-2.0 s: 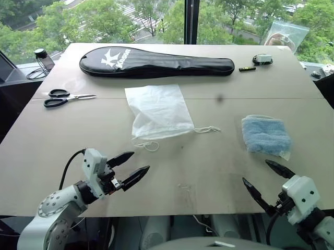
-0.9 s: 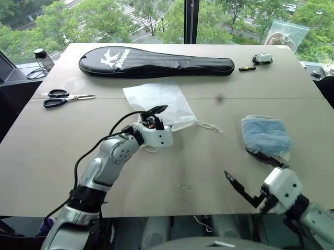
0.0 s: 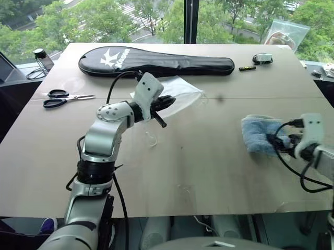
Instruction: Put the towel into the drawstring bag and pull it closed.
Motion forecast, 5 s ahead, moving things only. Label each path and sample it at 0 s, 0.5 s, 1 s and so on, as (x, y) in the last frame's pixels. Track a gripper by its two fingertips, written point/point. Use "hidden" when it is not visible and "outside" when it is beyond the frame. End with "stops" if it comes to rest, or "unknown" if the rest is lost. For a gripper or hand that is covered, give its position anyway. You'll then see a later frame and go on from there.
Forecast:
white drawstring bag: (167, 98) (177, 103) (177, 102) (176, 86) (167, 74) (169, 81) (175, 74) (172, 75) (164, 80) (159, 87) (157, 87)
blue towel: (266, 136) (256, 133) (214, 133) (192, 125) (193, 110) (192, 104) (192, 100) (189, 99) (185, 104) (183, 115) (183, 113)
left gripper: (174, 97)/(176, 99) (187, 103)/(188, 105) (188, 106)/(190, 108) (194, 115)/(195, 117) (187, 118)/(188, 120) (199, 115)/(200, 116) (206, 115)/(206, 117) (207, 113)/(207, 114) (202, 111)/(202, 112) (182, 103)/(182, 104) (182, 104)/(183, 105)
right gripper: (267, 136)/(279, 132) (256, 136)/(260, 131) (216, 134)/(219, 132) (196, 123)/(198, 120) (196, 107)/(199, 104) (191, 103)/(194, 101) (194, 101)/(197, 99) (192, 99)/(195, 97) (190, 105)/(194, 103) (191, 121)/(193, 119) (189, 117)/(192, 115)

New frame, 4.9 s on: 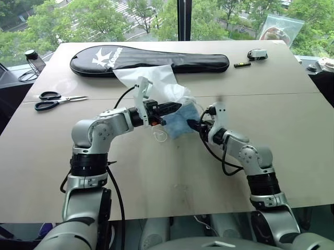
white drawstring bag: (158, 93) (154, 65) (163, 75) (160, 97) (162, 97) (159, 93) (150, 96) (142, 94) (149, 75) (164, 84) (175, 104)
blue towel: (181, 118) (192, 95) (192, 83) (185, 104) (179, 116) (175, 113) (166, 107) (159, 103) (167, 92) (179, 100) (185, 114)
left gripper: (181, 104)/(182, 105) (188, 103)/(188, 104) (192, 85)/(193, 86) (198, 100)/(199, 102) (198, 118)/(199, 120) (187, 116)/(187, 117) (173, 97)/(173, 99) (172, 103)/(172, 104) (177, 108)/(178, 110) (183, 108)/(183, 110) (174, 105)/(175, 107)
right gripper: (187, 121)/(189, 120) (197, 97)/(200, 95) (197, 87)/(199, 82) (182, 112)/(185, 108) (177, 118)/(180, 115) (176, 115)/(182, 112) (173, 116)/(182, 110) (157, 110)/(163, 106) (166, 98)/(171, 94) (181, 103)/(187, 100) (194, 126)/(204, 116)

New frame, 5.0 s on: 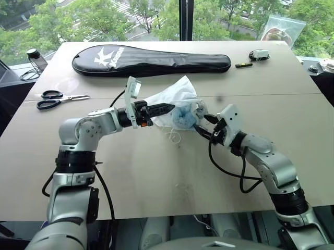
white drawstring bag: (175, 104) (173, 103) (173, 103) (173, 104) (172, 104) (174, 104) (183, 93) (182, 51) (195, 80) (212, 62) (211, 73)
blue towel: (185, 114) (182, 113) (182, 113) (182, 115) (182, 116) (185, 116) (185, 97) (177, 32) (189, 81) (206, 72) (206, 84)
left gripper: (174, 105)/(175, 107) (172, 99)/(173, 101) (175, 99)/(176, 101) (179, 99)/(180, 101) (151, 127)/(156, 135) (156, 129)/(165, 136) (144, 105)/(147, 108) (98, 10)/(101, 12) (120, 34)/(123, 35) (105, 38)/(108, 40) (90, 46)/(92, 48)
right gripper: (194, 126)/(204, 116) (206, 115)/(208, 115) (207, 117)/(209, 116) (208, 106)/(210, 105) (219, 106)/(222, 104) (224, 107)/(226, 105) (241, 78)/(244, 76) (291, 4)/(294, 2) (294, 28)/(297, 26) outside outside

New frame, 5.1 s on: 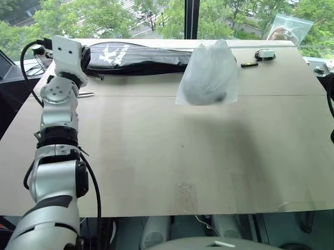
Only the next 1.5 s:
white drawstring bag: (210, 76) (210, 91) (208, 122) (207, 128)
blue towel: (206, 87) (207, 99) (206, 120) (206, 124)
left gripper: (87, 48)/(89, 49) (109, 71)/(111, 73) (156, 108)/(159, 111) (140, 132)/(153, 143)
right gripper: outside (319, 79)/(322, 77) (243, 129)/(246, 126) (251, 156)/(268, 145)

